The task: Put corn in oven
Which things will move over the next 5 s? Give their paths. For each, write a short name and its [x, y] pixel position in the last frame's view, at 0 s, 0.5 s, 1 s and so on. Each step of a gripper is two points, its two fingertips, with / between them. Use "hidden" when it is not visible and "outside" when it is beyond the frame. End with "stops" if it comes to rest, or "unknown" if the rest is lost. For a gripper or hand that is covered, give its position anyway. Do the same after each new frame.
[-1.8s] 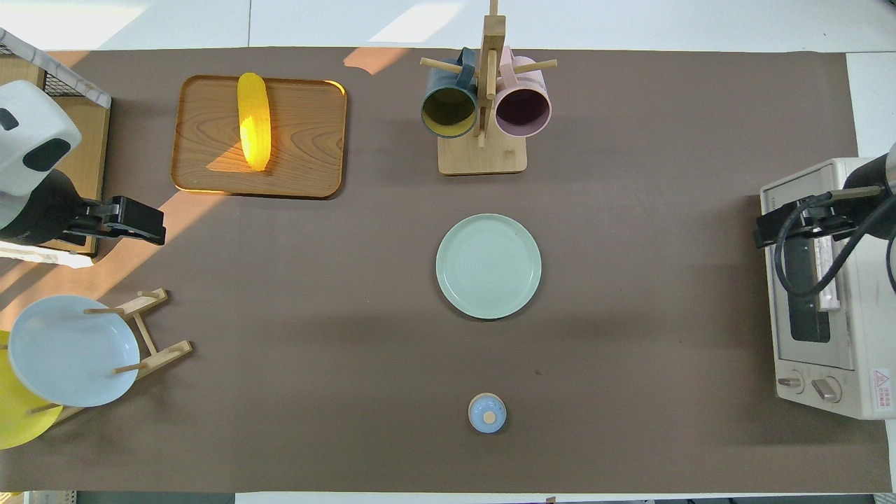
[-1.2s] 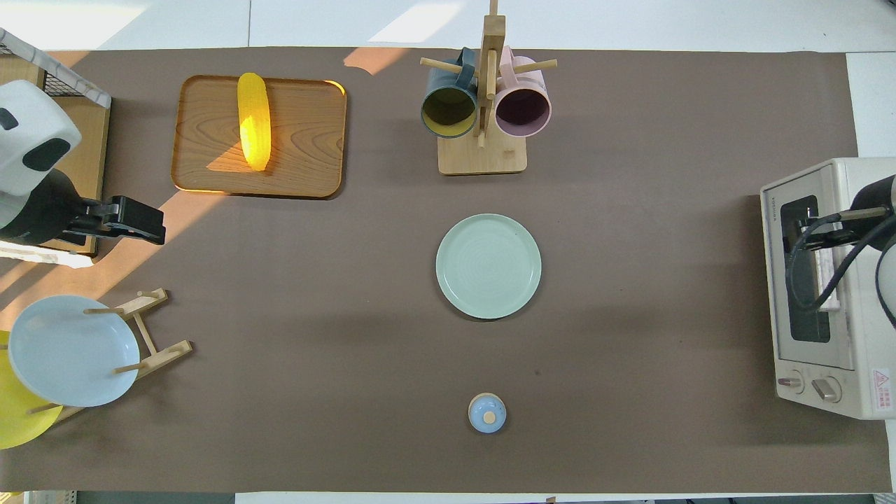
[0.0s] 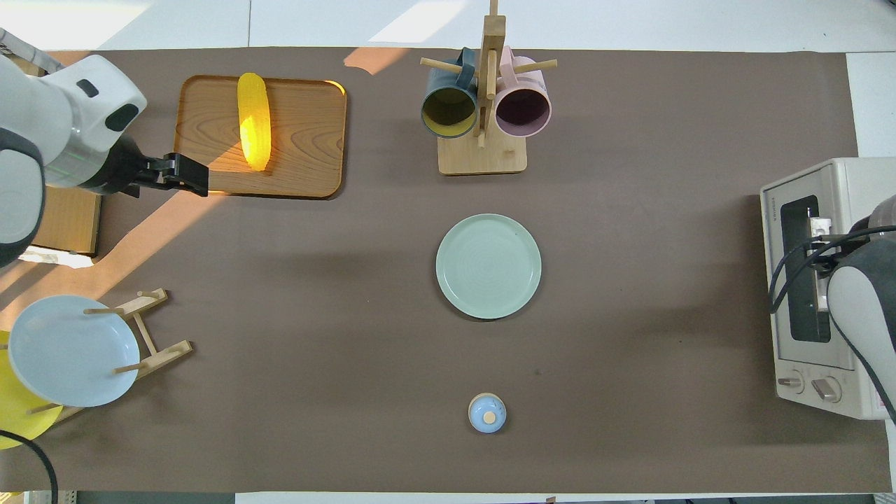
yellow corn cob: [253, 122] [253, 122] [253, 122] [253, 120] [250, 115] [246, 110] [283, 143] [356, 208] [444, 257] [488, 270] [492, 267]
toaster oven door with glass window: [808, 266] [795, 268] [756, 271] [728, 274] stops
robot's left gripper: [199, 185]/[134, 187] [251, 147]/[197, 147] [267, 129]/[219, 127] [270, 118]/[224, 113] [270, 116]/[233, 111] [263, 112]/[236, 108] [274, 118]/[243, 115] [374, 200]/[342, 199] [472, 247]/[440, 248] [502, 256]/[473, 258] [503, 253]/[470, 256]
robot's right gripper: [827, 267]/[826, 267] [798, 267]/[798, 267] [695, 265]/[695, 265] [672, 266]/[671, 266] [667, 265]/[655, 262] [689, 240]/[664, 234] [752, 233]/[721, 227] [747, 227]/[713, 224] [757, 225]/[718, 222] stops

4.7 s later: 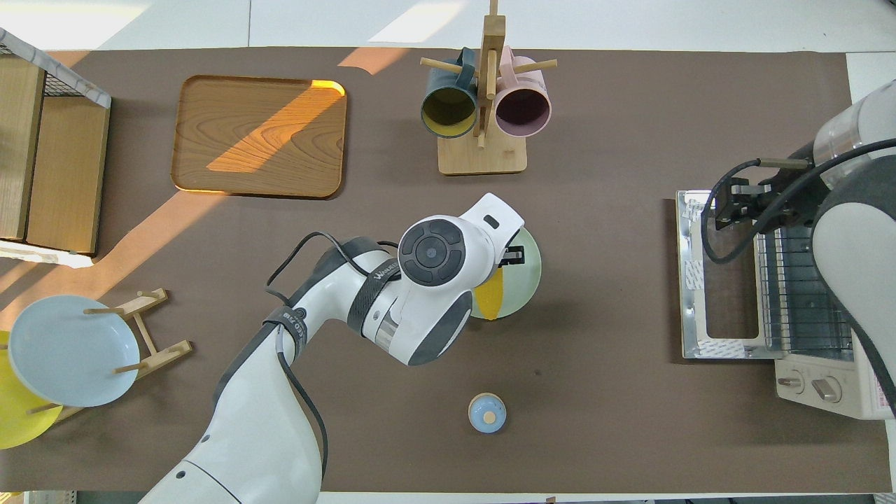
yellow corn cob: [489, 267] [495, 267] [490, 266] [490, 266] hidden hidden hidden [515, 258] [559, 239] [675, 239] [755, 252]
pale green plate: [489, 266] [489, 266] [489, 266] [489, 266] hidden hidden [491, 265] [505, 255] [543, 239] hidden [742, 252]
robot's left gripper: [501, 253]/[472, 256] [508, 251]/[461, 255] [413, 201]/[358, 208] [250, 173]/[189, 175] [187, 211]/[117, 212] [181, 225]/[109, 227] [172, 233]/[97, 232] [166, 233]/[91, 228] stops
robot's right gripper: [761, 225]/[721, 222] [759, 221]/[716, 218] [663, 203]/[628, 205] [533, 222]/[504, 222] [464, 243]/[435, 244] [462, 249]/[433, 250] [458, 258]/[432, 259] [453, 258]/[450, 258] [503, 236]/[501, 236] [610, 222]/[609, 222] [686, 234]/[684, 234]

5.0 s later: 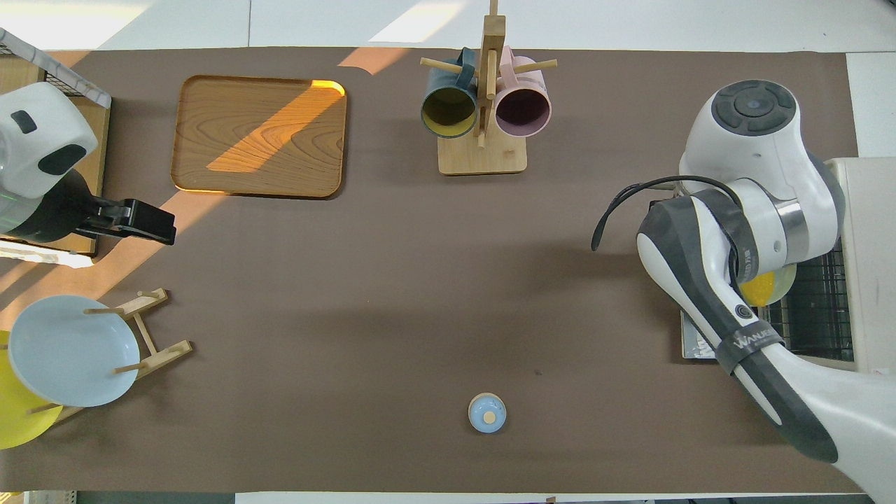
yellow corn cob: [755, 252] hidden [829, 274] hidden [798, 274] [798, 274] [800, 274] [813, 274] hidden hidden hidden
pale green plate: [742, 252] hidden hidden hidden [795, 272] [795, 272] [797, 272] [811, 272] hidden [850, 272] [850, 272]
toaster oven door with glass window: [725, 274] [725, 274] [725, 274] [725, 274] [725, 274] [725, 274] [727, 274] [748, 271] [800, 267] [808, 266] [808, 266]
robot's right gripper: [686, 234]/[684, 234] [760, 247]/[759, 247] [751, 259]/[750, 259] [749, 253]/[721, 251] [678, 240]/[677, 240] [662, 254]/[661, 254] [674, 256]/[673, 256] [709, 250]/[708, 250] [803, 244]/[803, 244] [830, 251]/[819, 252] [882, 236]/[824, 241]

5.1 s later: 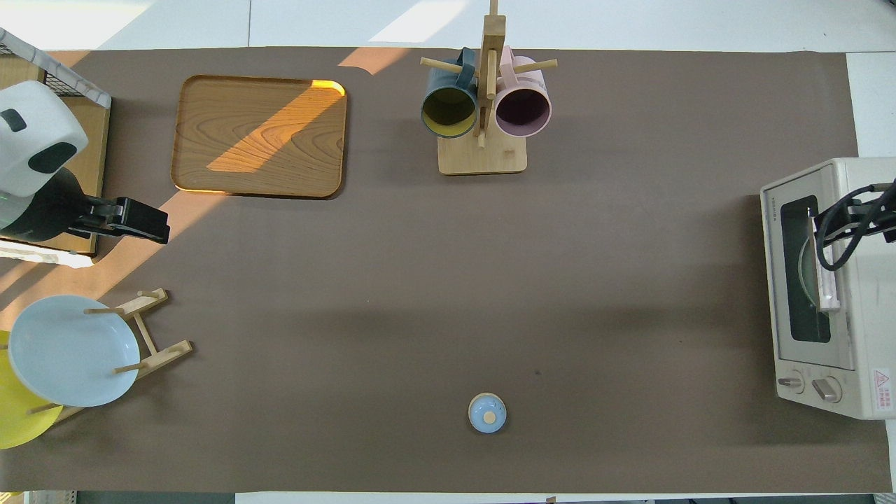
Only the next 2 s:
robot's right gripper: [888, 233]/[823, 238] [858, 231]/[784, 238] [850, 225]/[776, 232] [854, 225]/[779, 231] [861, 233]/[784, 238]

